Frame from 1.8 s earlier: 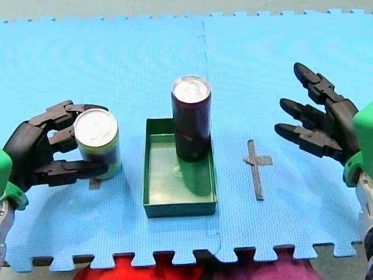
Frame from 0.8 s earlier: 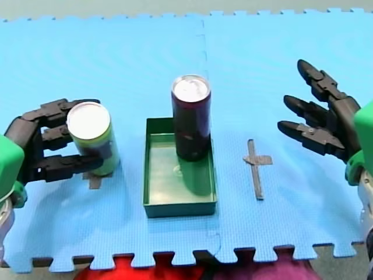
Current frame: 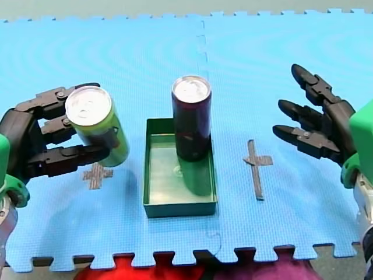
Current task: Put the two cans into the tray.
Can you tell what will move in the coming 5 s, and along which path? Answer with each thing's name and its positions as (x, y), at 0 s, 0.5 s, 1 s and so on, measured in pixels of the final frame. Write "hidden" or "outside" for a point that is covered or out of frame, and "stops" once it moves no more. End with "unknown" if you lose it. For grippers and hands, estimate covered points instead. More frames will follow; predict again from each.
green can: (97, 127) (90, 111) (95, 103) (112, 110) (123, 117) (132, 123) (145, 130) (156, 135) (159, 140) (161, 142) (168, 144)
robot's left hand: (104, 123) (94, 102) (107, 102) (116, 103) (128, 114) (139, 122) (152, 126) (161, 130) (165, 136) (167, 136) (168, 140)

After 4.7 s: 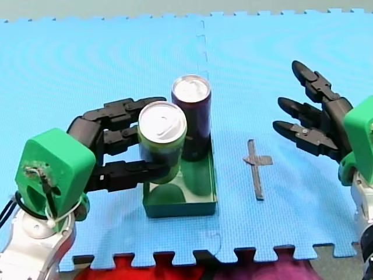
green can: (162, 142) (171, 145) (181, 147) (186, 151) (184, 155) (178, 157) (173, 158) (170, 161) (167, 164) (168, 165) (166, 169)
robot's left hand: (167, 139) (177, 138) (187, 142) (192, 148) (188, 151) (183, 153) (178, 153) (175, 157) (173, 160) (173, 161) (171, 164)

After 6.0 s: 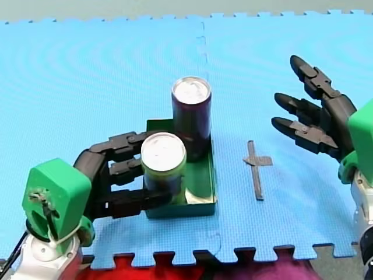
robot's left hand: (170, 170) (161, 179) (159, 179) (158, 175) (151, 167) (146, 165) (111, 164) (85, 146) (72, 132) (67, 141) (84, 161)
robot's right hand: (276, 106) (277, 107) (278, 109) (278, 111) (278, 112) (278, 112) (277, 111) (277, 111) (259, 121) (264, 134) (259, 143)

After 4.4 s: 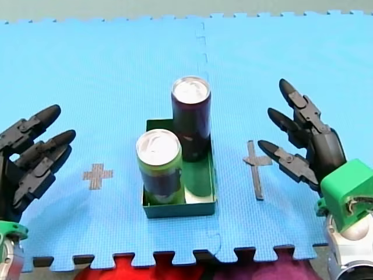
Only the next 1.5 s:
robot's left hand: (67, 138) (76, 156) (89, 164) (73, 163)
robot's right hand: (264, 130) (261, 140) (256, 151) (254, 153)

